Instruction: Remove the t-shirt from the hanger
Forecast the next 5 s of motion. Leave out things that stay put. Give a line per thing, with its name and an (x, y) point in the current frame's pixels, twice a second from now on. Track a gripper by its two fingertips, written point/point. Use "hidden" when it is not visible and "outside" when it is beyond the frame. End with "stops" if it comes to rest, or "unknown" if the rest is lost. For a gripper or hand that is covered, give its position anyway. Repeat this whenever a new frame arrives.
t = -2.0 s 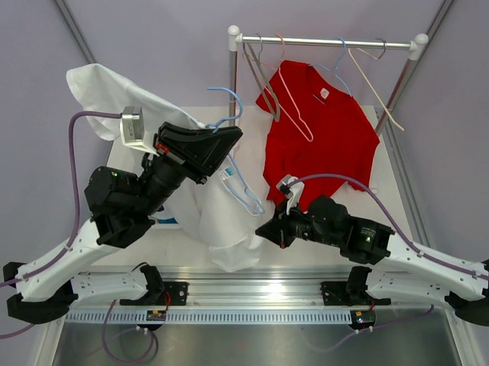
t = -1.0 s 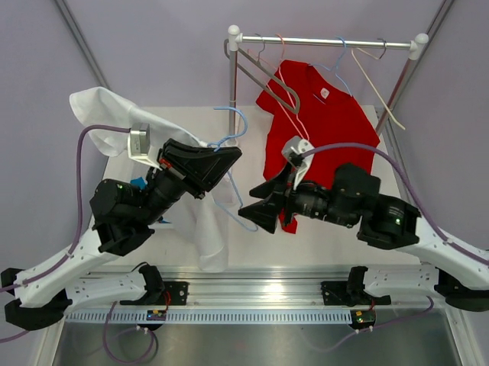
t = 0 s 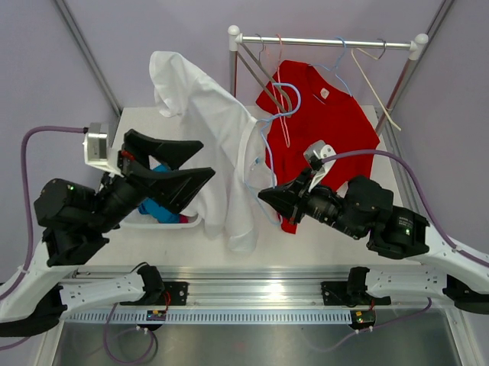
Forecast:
white t-shirt: (214, 153) (225, 147) (225, 149) (197, 157) (164, 142) (155, 153) (162, 178) (162, 183) (162, 181) stops
light blue wire hanger: (241, 139) (253, 139) (262, 151) (264, 195) (276, 200) (307, 138) (311, 125) (308, 105) (297, 93) (294, 88) (293, 87)
robot's left gripper: (203, 142)/(214, 167) (200, 150)/(231, 164) (200, 138)/(200, 138) (151, 101)/(151, 101) (124, 69)/(124, 69) (119, 94)/(119, 94) (156, 156)/(157, 156) (153, 168)/(175, 157) (187, 186)/(205, 201) (196, 208)/(209, 232) (198, 210)/(210, 235)
robot's right gripper: (260, 191)/(260, 191) (271, 195)/(271, 195) (284, 204)/(284, 204) (287, 244)/(287, 244) (305, 261)/(305, 261) (313, 196)/(313, 196) (321, 173)/(321, 173) (314, 154)/(314, 154) (303, 127)/(303, 127) (297, 119)/(297, 119) (289, 123)/(313, 122)

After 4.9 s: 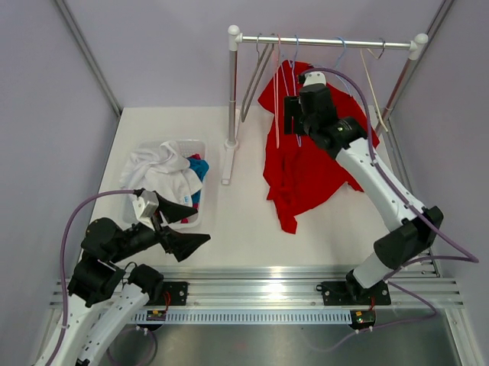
red t-shirt: (315, 140) (315, 140) (314, 139) (311, 138) (308, 138) (313, 144) (310, 144) (317, 155) (315, 190) (313, 206) (309, 204)
light blue wire hanger: (332, 85) (332, 85) (331, 85) (329, 85) (331, 85) (334, 88) (336, 88) (352, 107) (354, 150) (353, 162) (343, 164)
robot's left gripper: (198, 210)/(210, 235) (198, 213)/(210, 238) (198, 215)/(209, 242) (199, 215)/(210, 241) (199, 215)/(211, 240) (199, 215)/(211, 239) (201, 208)/(216, 228) (220, 174)/(233, 184) (303, 160)/(318, 172) (345, 153)/(364, 162) (370, 160)/(371, 160)
robot's right gripper: (288, 123)/(310, 121) (334, 114)/(352, 116) (349, 111)/(364, 113) (348, 103)/(361, 104) (341, 103)/(353, 104) (332, 117)/(336, 118) (327, 112)/(328, 112) (337, 141)/(338, 141) (333, 183)/(334, 183) (335, 201)/(335, 201) (331, 206)/(331, 206)

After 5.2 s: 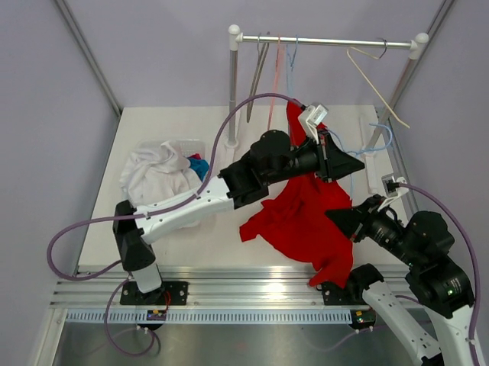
red t-shirt: (308, 203) (275, 183) (242, 171) (210, 170) (174, 177) (144, 189) (145, 188) (172, 185) (201, 177) (220, 164) (235, 158)
light blue wire hanger: (339, 164) (292, 138) (245, 117) (199, 116) (163, 123) (146, 130) (175, 137) (215, 142) (243, 136) (266, 129) (286, 136)
robot's left gripper: (361, 161)/(362, 162) (316, 135)/(317, 136) (285, 111)/(286, 112) (213, 99)/(214, 100) (195, 92)/(196, 93) (162, 94)/(163, 96) (212, 109)/(212, 110) (254, 125)/(254, 126) (247, 113)/(256, 135) (179, 138)/(204, 150) (213, 133)/(218, 135)
robot's right gripper: (327, 210)/(328, 210) (316, 227)/(328, 211) (307, 223)/(309, 220) (303, 219)/(303, 219) (263, 234)/(263, 234) (260, 218)/(262, 217) (306, 198)/(317, 173) (249, 173)/(256, 163) (267, 166)/(267, 166) (283, 162)/(283, 162) (293, 170)/(293, 170)

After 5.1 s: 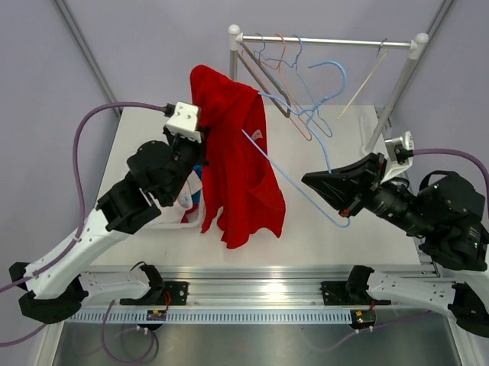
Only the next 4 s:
red t-shirt: (239, 156) (170, 120) (146, 133) (162, 163) (170, 171) (170, 168) (169, 165) stops
light blue wire hanger: (292, 139) (303, 181) (313, 190) (336, 147) (363, 119) (359, 108) (340, 96) (335, 90) (334, 88)
robot's left gripper: (207, 127)/(207, 127) (131, 51)/(131, 51) (91, 44)/(91, 44) (136, 113)/(136, 113) (158, 165)/(169, 155) (150, 154)/(171, 148) (184, 186)/(201, 205) (202, 209)/(213, 231) (203, 209)/(215, 231)
robot's right gripper: (304, 174)/(304, 174) (320, 218)/(320, 218) (334, 227)/(334, 227) (335, 190)/(335, 190) (360, 152)/(360, 152) (354, 141)/(354, 141) (337, 123)/(337, 123) (334, 108)/(334, 108) (319, 116)/(348, 119)

